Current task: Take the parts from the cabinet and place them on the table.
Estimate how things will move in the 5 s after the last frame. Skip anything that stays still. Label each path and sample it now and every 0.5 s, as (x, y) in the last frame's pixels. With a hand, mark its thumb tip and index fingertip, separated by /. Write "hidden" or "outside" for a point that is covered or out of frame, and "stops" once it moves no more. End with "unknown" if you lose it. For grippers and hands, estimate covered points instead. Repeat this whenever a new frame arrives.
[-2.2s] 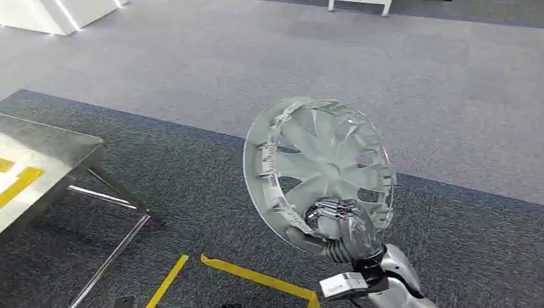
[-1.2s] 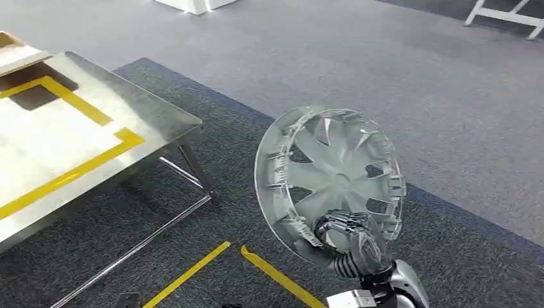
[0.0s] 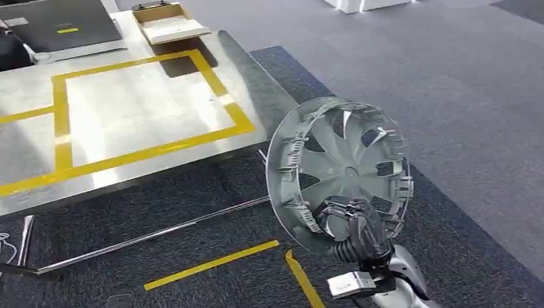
grey plastic hubcap: (339, 177) (318, 175) (313, 175) (315, 176) (316, 174) (321, 168) (311, 140) (288, 124) (281, 128) (274, 131) (278, 138)
right robot hand: (298, 232)/(319, 221) (292, 230)/(310, 218) (290, 228)/(308, 217) (288, 228)/(307, 217) (288, 227)/(307, 216) (291, 223)/(308, 212) (285, 201)/(300, 191) (272, 187)/(283, 175) (267, 184)/(271, 169) (262, 180)/(260, 163) (265, 180)/(261, 164)

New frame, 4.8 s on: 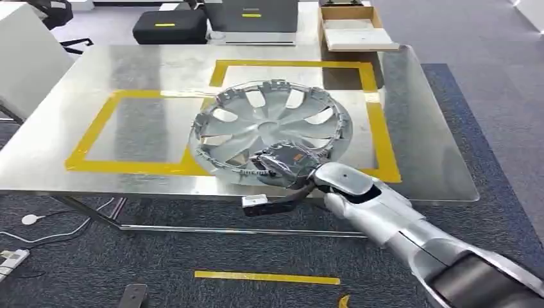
grey plastic hubcap: (270, 134) (288, 143) (286, 141) (330, 130) (331, 129) (326, 125) (333, 116) (331, 104) (328, 91) (322, 76) (336, 70)
right robot hand: (259, 178)/(252, 160) (276, 183)/(273, 168) (304, 176)/(296, 161) (329, 163)/(324, 140) (329, 142)/(334, 108) (336, 122)/(352, 85) (364, 140)/(393, 100) (420, 192)/(469, 149) (453, 223)/(514, 179) outside outside

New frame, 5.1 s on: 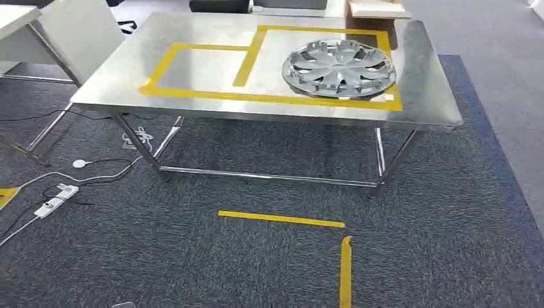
grey plastic hubcap: (339, 69) (388, 74) (451, 91) (513, 107) (541, 132) hidden hidden hidden hidden hidden hidden
human hand on the left: outside outside outside outside (27, 134)/(20, 140) (48, 104)/(41, 106) (111, 75)/(109, 78) (161, 56)/(157, 60) (232, 65)/(228, 66) (314, 83)/(307, 86) (399, 101)/(391, 105)
human hand on the right: outside outside outside outside outside (155, 62)/(161, 66) (212, 64)/(216, 67) (259, 72)/(265, 76) (332, 66)/(336, 68) outside outside

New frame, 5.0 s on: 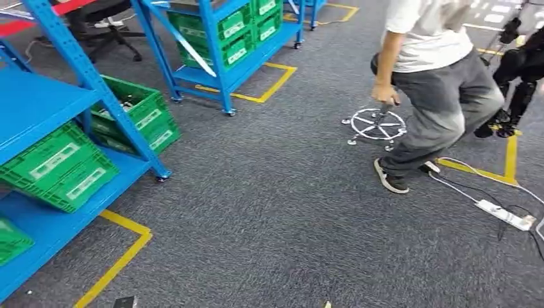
human hand on the left: (399, 101)/(391, 105) (452, 110)/(444, 112) (500, 123)/(492, 126) (524, 122)/(518, 125) outside outside outside outside outside outside outside

